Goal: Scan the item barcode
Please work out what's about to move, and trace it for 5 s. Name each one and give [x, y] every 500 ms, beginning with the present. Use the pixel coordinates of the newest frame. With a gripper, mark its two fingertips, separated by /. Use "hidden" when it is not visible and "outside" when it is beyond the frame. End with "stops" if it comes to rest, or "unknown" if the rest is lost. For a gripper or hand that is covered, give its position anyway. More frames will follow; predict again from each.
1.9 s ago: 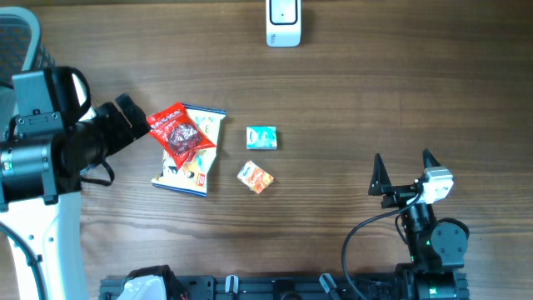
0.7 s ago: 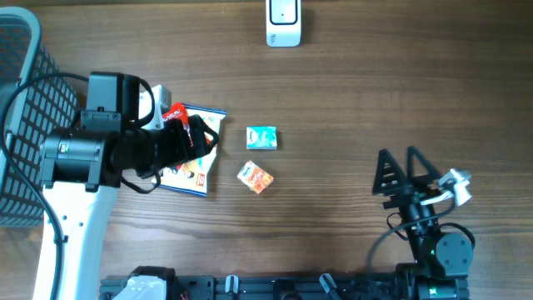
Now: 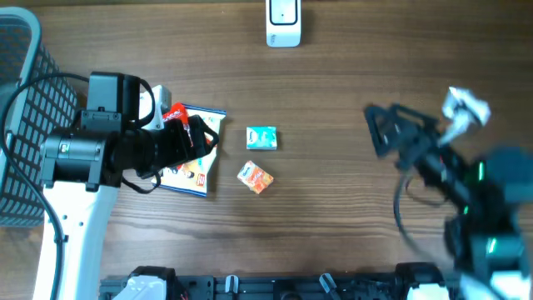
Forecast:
teal tissue pack: [261, 137] [261, 137] [261, 137] [261, 139] [260, 144] hidden [260, 142] [276, 124] [281, 108] [285, 106] [301, 119]
robot's right gripper: [365, 103]/[387, 102] [264, 117]/[293, 115] [255, 116]/[274, 101] [269, 126]/[276, 122] [271, 131]/[289, 123] [246, 148]/[268, 134] [256, 146]/[268, 140] [274, 126]/[283, 123] [279, 109]/[284, 110] [287, 105]/[287, 110] [301, 121]/[308, 125]

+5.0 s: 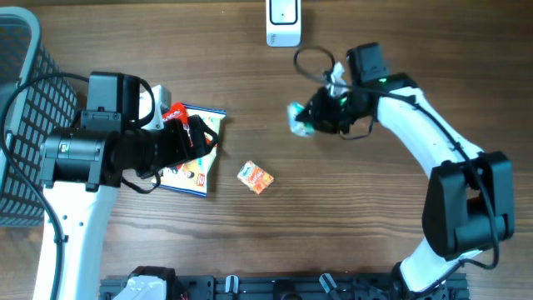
teal tissue pack: [301, 119] [319, 144] [321, 146] [323, 151] [323, 153] [326, 151] hidden [316, 155] stops
robot's right gripper: [301, 121]/[308, 125] [293, 135]/[324, 136] [312, 129]/[315, 129] [306, 126]/[335, 128] [315, 152]/[346, 157] [332, 156]/[332, 156] [310, 156]/[317, 154] [299, 157]/[338, 149] [281, 151]/[310, 147] [299, 149]/[319, 147] [315, 150]/[315, 150]

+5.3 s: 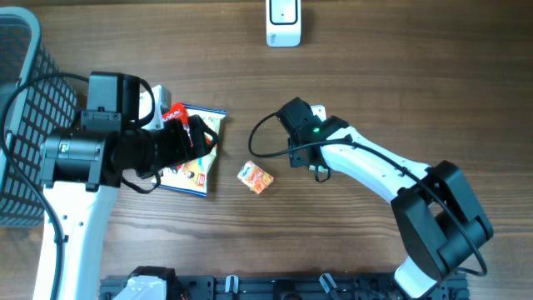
teal tissue pack: [318, 158] [317, 159] [290, 145] [278, 143] [283, 152] [284, 153] [283, 145] [289, 139] [301, 139] [306, 131] [302, 110]
robot's right gripper: [301, 153]/[327, 150] [315, 152]/[316, 151] [282, 128]/[283, 128] [269, 145]/[270, 145] [325, 138]/[337, 143] [277, 149]/[296, 141] [287, 145]/[287, 145] [309, 117]/[309, 117] [311, 131]/[331, 138] [302, 135]/[319, 133] [306, 138]/[307, 138]

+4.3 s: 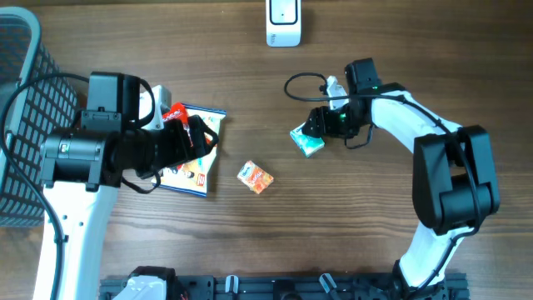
teal tissue pack: [307, 139] [304, 118] [300, 97] [300, 80] [301, 72] [301, 71] [301, 64] [301, 53] [304, 38] [310, 21] [316, 3]
robot's right gripper: [304, 131]/[322, 132] [307, 139]/[311, 140] [302, 101]/[302, 101] [305, 79]/[305, 80] [306, 71]/[306, 72] [306, 71]/[306, 72] [306, 71]/[306, 72] [305, 58]/[305, 59] [313, 35]/[315, 35] outside outside

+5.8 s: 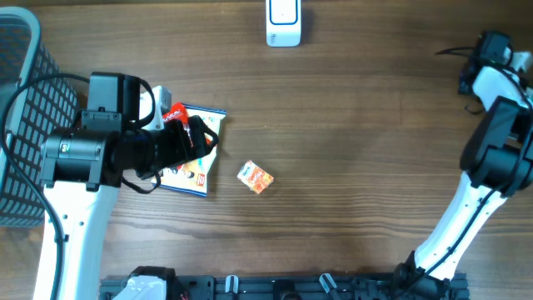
orange tissue pack: [256, 178] [256, 178] [256, 178] [256, 178] [256, 178] [253, 179] [249, 181] [248, 182] [247, 181] [286, 127] [318, 90]
robot's right gripper: [524, 105]/[527, 105] [516, 90]/outside [370, 28]/[388, 40] [250, 142]/[268, 140] [257, 171]/[276, 171] [252, 170]/[267, 167] [249, 180]/[265, 179] [252, 179]/[265, 180] [253, 182]/[253, 182] [292, 119]/[292, 120] [331, 89]/[331, 89]

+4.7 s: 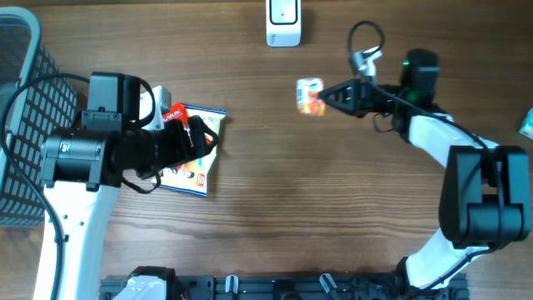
orange tissue pack: [311, 97] [322, 85] [321, 71] [318, 35] [353, 18] [414, 22] [519, 60] [523, 81] [526, 102] [527, 106] hidden
robot's right gripper: [321, 95]/[321, 95] [331, 85]/[331, 85] [328, 84]/[328, 84] [330, 61]/[330, 62] outside [307, 2]/[307, 1] [521, 61]/[521, 61] outside [503, 86]/[521, 84] [481, 53]/[500, 53] [423, 54]/[471, 55]

